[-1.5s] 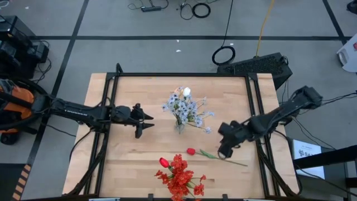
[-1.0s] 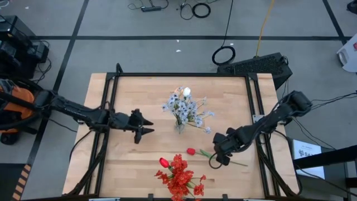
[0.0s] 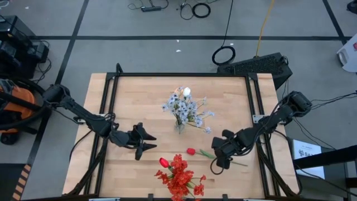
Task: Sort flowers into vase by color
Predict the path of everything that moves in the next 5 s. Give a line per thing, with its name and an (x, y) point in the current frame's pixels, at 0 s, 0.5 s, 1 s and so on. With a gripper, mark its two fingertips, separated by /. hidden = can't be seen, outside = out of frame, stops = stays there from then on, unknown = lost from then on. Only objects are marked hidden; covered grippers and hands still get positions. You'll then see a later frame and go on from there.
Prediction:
red tulip with green stem: (213, 157) (215, 157) (216, 157) (218, 157) (214, 156) (209, 156) (213, 167) (202, 181) (198, 180) (189, 177) (181, 176)
vase of red flowers: (180, 180) (180, 180) (180, 180) (180, 180) (180, 180) (180, 180) (180, 180) (180, 180) (180, 180) (175, 181) (162, 183)
robot's right gripper: (218, 153)/(219, 151) (213, 152)/(214, 148) (211, 159)/(211, 154) (215, 157)/(215, 157) (216, 156)/(216, 156) (209, 156)/(209, 156) (210, 167)/(210, 167) (199, 179)/(199, 179) (195, 178)/(195, 178) (188, 176)/(188, 176) (183, 173)/(183, 173)

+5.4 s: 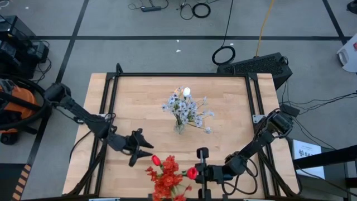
red tulip with green stem: (181, 176) (179, 174) (179, 175) (179, 177) (177, 179) (176, 181) (176, 181) (179, 177) stops
vase of red flowers: (167, 182) (167, 182) (168, 182) (168, 182) (170, 182) (173, 182) (175, 181) (179, 179) (178, 175) (178, 178) (178, 178)
robot's left gripper: (154, 148)/(153, 155) (154, 163)/(153, 170) (166, 172)/(167, 181) (166, 178)/(166, 186) (168, 176)/(168, 184) (168, 175)/(169, 184) (168, 175)/(168, 183) (168, 175)/(168, 183) (168, 175)/(168, 183) (168, 175)/(168, 183) (166, 179)/(166, 187)
robot's right gripper: (183, 173)/(183, 173) (180, 168)/(180, 168) (180, 167)/(180, 167) (179, 169)/(179, 168) (177, 171)/(177, 171) (175, 173)/(175, 173) (176, 174)/(176, 172) (177, 172)/(177, 171) (179, 168)/(179, 162) (190, 168)/(190, 158) (205, 164)/(205, 155)

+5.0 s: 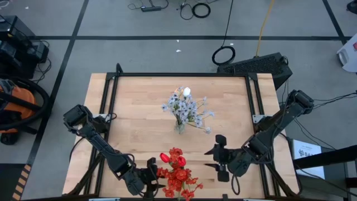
robot's left gripper: (166, 179)/(166, 187) (158, 156)/(157, 164) (155, 123)/(154, 130) (149, 107)/(150, 113) (145, 113)/(145, 119) (137, 110)/(136, 117) (138, 114)/(137, 120) stops
robot's right gripper: (205, 164)/(205, 155) (216, 155)/(216, 154) (217, 145)/(217, 145) (217, 132)/(217, 132) (221, 132)/(221, 132) (228, 132)/(228, 132) (228, 129)/(228, 129) (226, 126)/(226, 126) (221, 123)/(221, 123) (225, 121)/(225, 121) (224, 121)/(224, 121)

